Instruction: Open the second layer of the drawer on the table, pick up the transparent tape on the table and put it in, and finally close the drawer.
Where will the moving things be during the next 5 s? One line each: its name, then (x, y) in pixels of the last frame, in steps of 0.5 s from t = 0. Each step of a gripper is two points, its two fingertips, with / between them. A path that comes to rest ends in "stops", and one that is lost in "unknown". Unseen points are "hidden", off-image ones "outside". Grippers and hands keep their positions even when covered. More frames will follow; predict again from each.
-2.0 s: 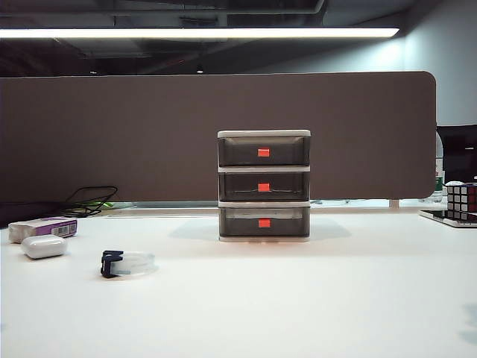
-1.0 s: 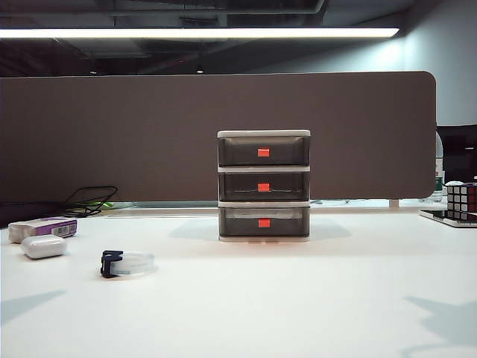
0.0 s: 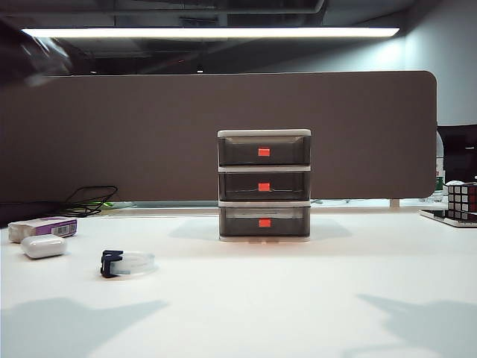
robot's left gripper: (65, 68)/(68, 60) (179, 107)/(185, 102) (239, 130)/(245, 126) (249, 182)/(288, 170) (253, 198)/(282, 194) (257, 195)/(297, 191) (244, 189)/(284, 185) (236, 189)/(274, 185) (250, 182)/(288, 177) (251, 181)/(281, 179) (255, 181)/(272, 180)
robot's right gripper: outside (420, 44)/(420, 44) (340, 101)/(340, 101) (318, 120)/(318, 120) (310, 120)/(310, 120) (309, 118)/(309, 118) (307, 128)/(307, 128) (303, 133)/(303, 133) stops

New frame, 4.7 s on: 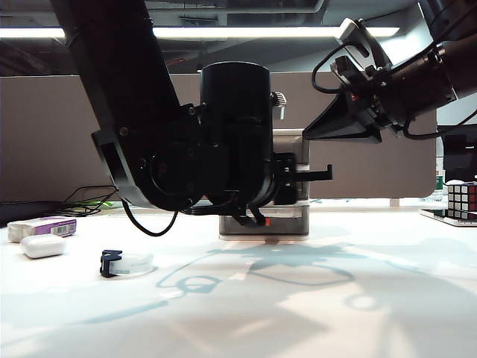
robot's left gripper: (256, 181)/(276, 180) (257, 182)/(265, 181) (259, 183)/(263, 183) (259, 183)/(263, 183) (259, 187)/(263, 186) (259, 188)/(263, 188) (260, 194)/(264, 193) (243, 200)/(273, 200) (244, 195)/(270, 192) (248, 192)/(273, 189) (247, 190)/(272, 186)
robot's right gripper: (303, 133)/(303, 133) (303, 134)/(303, 134) (301, 123)/(301, 123) (291, 146)/(291, 146) (285, 145)/(285, 145) (280, 142)/(280, 142) (279, 139)/(279, 139) (279, 140)/(279, 140) (279, 140)/(279, 140) (275, 141)/(275, 141) (274, 142)/(274, 142)

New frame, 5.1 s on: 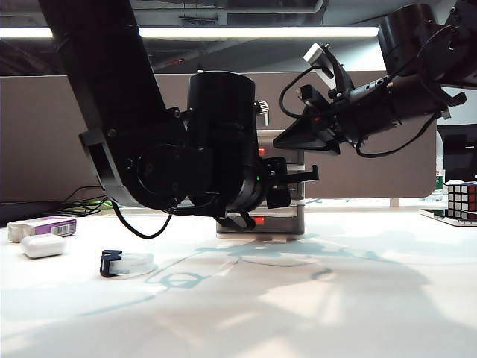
smoky translucent drawer with red handle: (260, 186) (261, 186) (263, 186) (263, 187) (268, 188) (274, 189) stops
robot's left gripper: (247, 190)/(272, 187) (257, 190)/(263, 190) (261, 191)/(265, 190) (259, 189)/(263, 188) (272, 200)/(277, 199) (272, 213)/(307, 208) (198, 199)/(237, 197) (62, 188)/(92, 201) (62, 214)/(90, 218) (96, 254)/(117, 261) (114, 260)/(128, 271)
robot's right gripper: (274, 143)/(274, 143) (274, 144)/(274, 144) (276, 145)/(276, 145) (277, 145)/(277, 145) (279, 146)/(279, 146) (279, 146)/(279, 146) (280, 152)/(280, 152) (275, 154)/(275, 154) (276, 159)/(276, 159) stops

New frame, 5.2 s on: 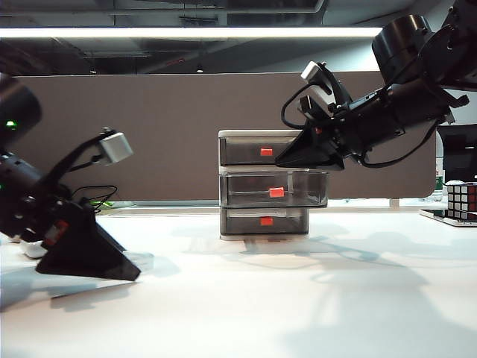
transparent tape roll with dark blue cutter: (128, 264) (130, 264) (148, 162) (224, 146) (246, 181) (250, 196) (250, 195) (250, 195) (250, 195) (245, 192) (245, 189)
robot's left gripper: (123, 261)/(134, 280) (130, 265)/(137, 279) (132, 188)/(143, 197) (222, 128)/(236, 133) (261, 164)/(276, 172) (252, 156)/(283, 170) (250, 76)/(258, 76) (257, 136)/(258, 135) (266, 194)/(268, 194) (257, 181)/(260, 181) (257, 190)/(260, 191)
robot's right gripper: (276, 162)/(276, 162) (276, 162)/(276, 162) (276, 164)/(276, 164) (276, 163)/(276, 163) (276, 167)/(276, 167) (276, 167)/(276, 167) (269, 149)/(269, 149) (263, 99)/(263, 99) (254, 118)/(254, 118) (261, 128)/(261, 128) (261, 129)/(261, 129)

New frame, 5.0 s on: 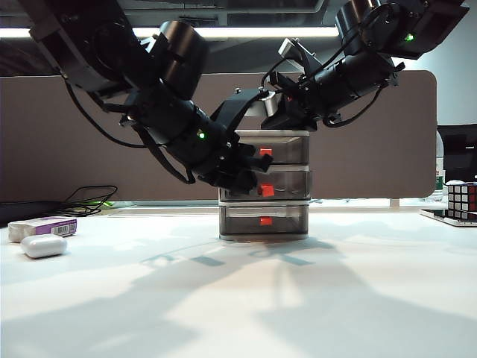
robot's left gripper: (258, 190)/(261, 190) (246, 184)/(249, 185) (251, 164)/(253, 165) (211, 104)/(214, 105) (52, 2)/(56, 2) outside outside outside outside outside outside
robot's right gripper: (261, 129)/(261, 129) (262, 130)/(262, 130) (263, 132)/(263, 132) (265, 113)/(265, 113) (323, 29)/(323, 29) (417, 113)/(417, 113) (465, 137)/(465, 137) outside outside outside outside

